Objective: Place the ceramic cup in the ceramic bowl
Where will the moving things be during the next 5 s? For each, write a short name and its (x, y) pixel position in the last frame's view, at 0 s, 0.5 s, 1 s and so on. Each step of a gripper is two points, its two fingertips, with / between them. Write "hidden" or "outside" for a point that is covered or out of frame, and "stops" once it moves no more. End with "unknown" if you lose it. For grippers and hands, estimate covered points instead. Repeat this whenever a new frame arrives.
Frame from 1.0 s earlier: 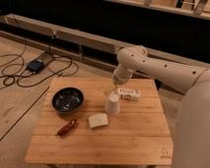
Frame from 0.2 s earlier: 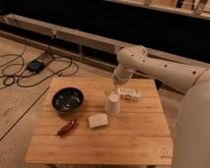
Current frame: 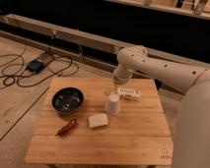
white cup: (113, 104) (113, 104) (113, 104) (113, 104) (113, 104) (113, 104) (113, 105) (112, 101) (105, 95) (90, 93) (79, 95)
robot's right gripper: (106, 96)/(121, 86) (106, 96)/(121, 86) (106, 96)/(121, 86) (106, 99)/(121, 89) (106, 106)/(120, 94) (106, 107)/(118, 96) (110, 104)/(115, 100) (110, 100)/(114, 97) (104, 92)/(107, 88) (88, 92)/(90, 87) (75, 94)/(77, 90)

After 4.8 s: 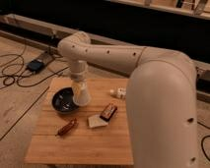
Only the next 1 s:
white cup: (81, 95) (77, 94) (72, 94)
robot's right gripper: (79, 93)/(81, 89) (68, 95)/(70, 90) (65, 97)/(68, 87)

